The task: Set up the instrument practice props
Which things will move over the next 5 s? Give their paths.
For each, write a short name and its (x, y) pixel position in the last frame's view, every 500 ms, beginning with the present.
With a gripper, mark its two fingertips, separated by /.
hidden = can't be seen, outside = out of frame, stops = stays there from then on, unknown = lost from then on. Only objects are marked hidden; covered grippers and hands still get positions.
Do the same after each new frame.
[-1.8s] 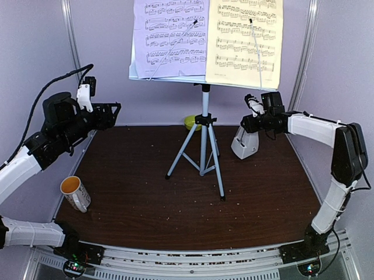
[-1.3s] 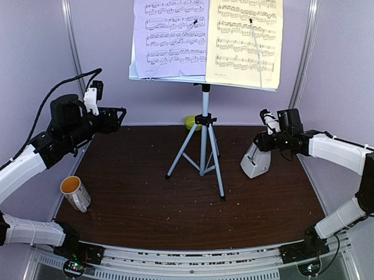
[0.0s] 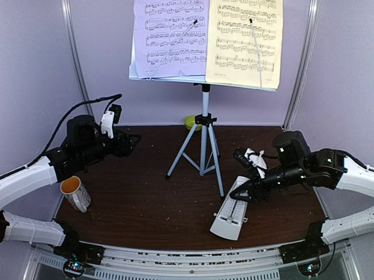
white metronome: (232, 210) (208, 213) (202, 218) (200, 220) (200, 221) (200, 221) (200, 221) (200, 222) (200, 220) (198, 213) (197, 206)
clear plastic metronome cover: (234, 204) (210, 207) (206, 214) (205, 216) (205, 217) (205, 217) (204, 218) (204, 219) (203, 217) (200, 209) (197, 202)
robot's left gripper: (127, 133)/(141, 137) (144, 162)/(154, 170) (161, 194)/(167, 212) (174, 203)/(177, 228) (184, 207)/(186, 230) (184, 210)/(185, 228) (185, 208)/(186, 229) (185, 210)/(185, 228) (185, 210)/(185, 225) (185, 207)/(184, 227) (158, 183)/(169, 205)
robot's right gripper: (231, 196)/(236, 185) (198, 202)/(198, 188) (201, 216)/(198, 200) (199, 220)/(195, 204) (198, 222)/(194, 205) (198, 223)/(193, 205) (198, 223)/(193, 206) (198, 225)/(192, 207) (198, 225)/(192, 207) (198, 224)/(193, 206) (188, 205)/(191, 189)

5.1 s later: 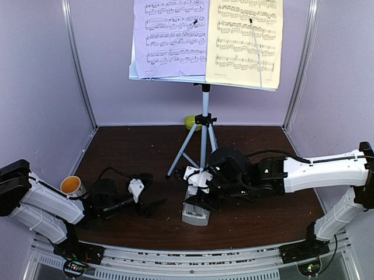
white metronome: (197, 204) (192, 198) (189, 195) (189, 194) (190, 195) (190, 195) (188, 194) (185, 192) (183, 183) stops
clear plastic metronome cover: (196, 200) (189, 193) (185, 189) (184, 189) (185, 189) (185, 189) (183, 188) (180, 186) (178, 179) stops
robot's left gripper: (152, 178)/(166, 199) (134, 163)/(153, 178) (136, 157)/(157, 172) (158, 164)/(178, 182) (184, 167)/(205, 182) (190, 175)/(206, 184) (191, 176)/(205, 185) (180, 169)/(196, 177) (177, 161)/(195, 170) stops
robot's right gripper: (187, 200)/(191, 185) (182, 183)/(193, 173) (174, 172)/(198, 158) (212, 156)/(235, 149) (232, 162)/(250, 160) (226, 179)/(241, 176) (224, 184)/(238, 181) (217, 192)/(229, 190) (199, 186)/(207, 185) (196, 191)/(201, 190) (197, 189)/(197, 189)

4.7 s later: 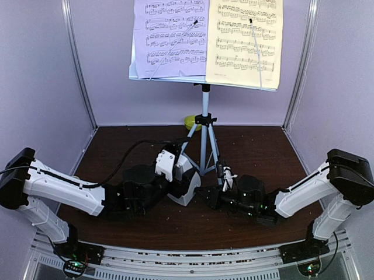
white metronome: (183, 181) (183, 181) (185, 179) (186, 181) (189, 190) (194, 196) stops
clear plastic metronome cover: (178, 176) (177, 177) (179, 175) (179, 177) (183, 185) (188, 191) stops
robot's left gripper: (177, 159)/(194, 168) (176, 160)/(193, 169) (177, 157)/(194, 167) (177, 159)/(195, 169) (184, 167)/(198, 177) (198, 176)/(209, 188) (191, 166)/(206, 186) (188, 168)/(198, 182) (189, 172)/(195, 181) (187, 173)/(192, 182) (190, 172)/(196, 181)
robot's right gripper: (196, 190)/(199, 189) (197, 189)/(198, 189) (202, 183)/(202, 183) (202, 181)/(205, 182) (209, 182)/(218, 182) (215, 178)/(228, 176) (210, 170)/(224, 168) (197, 174)/(210, 172) (197, 174)/(207, 174) (200, 178)/(209, 177) (199, 174)/(210, 174)

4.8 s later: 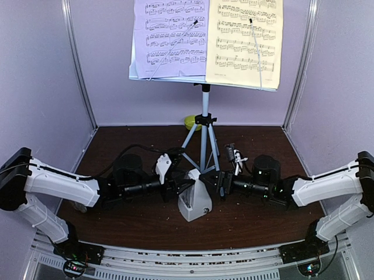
clear plastic metronome cover: (188, 191) (188, 191) (187, 190) (159, 180) (137, 175) (133, 173) stops
robot's left gripper: (188, 173)/(194, 181) (191, 172)/(196, 181) (188, 171)/(193, 181) (158, 157)/(164, 163) (133, 154)/(140, 156) (130, 152)/(140, 154) (128, 155)/(139, 159) (164, 174)/(168, 178) (179, 178)/(183, 182) (179, 190)/(183, 195) (177, 200)/(180, 205)
robot's right gripper: (200, 177)/(210, 176) (194, 171)/(204, 173) (197, 171)/(205, 173) (193, 170)/(202, 170) (188, 170)/(198, 169) (192, 165)/(203, 163) (205, 188)/(216, 184) (210, 206)/(217, 203) (209, 205)/(214, 203) (210, 204)/(214, 203) (206, 200)/(210, 198)

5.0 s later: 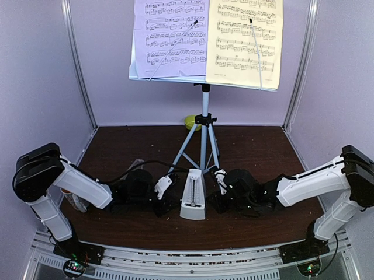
robot's left gripper: (178, 200)/(181, 204) (176, 199)/(179, 204) (174, 185)/(179, 190) (174, 181)/(179, 186) (174, 181)/(179, 186) (173, 182)/(178, 187) (173, 182)/(178, 187) (171, 177)/(176, 183) (151, 166)/(157, 171) (130, 146)/(137, 149) (117, 130)/(135, 131)
robot's right gripper: (206, 200)/(210, 198) (203, 196)/(214, 190) (195, 195)/(207, 185) (191, 187)/(202, 181) (193, 183)/(200, 180) (194, 186)/(200, 183) (189, 189)/(202, 182) (206, 184)/(218, 180) (220, 190)/(233, 186) (226, 160)/(243, 154) (250, 132)/(267, 132)

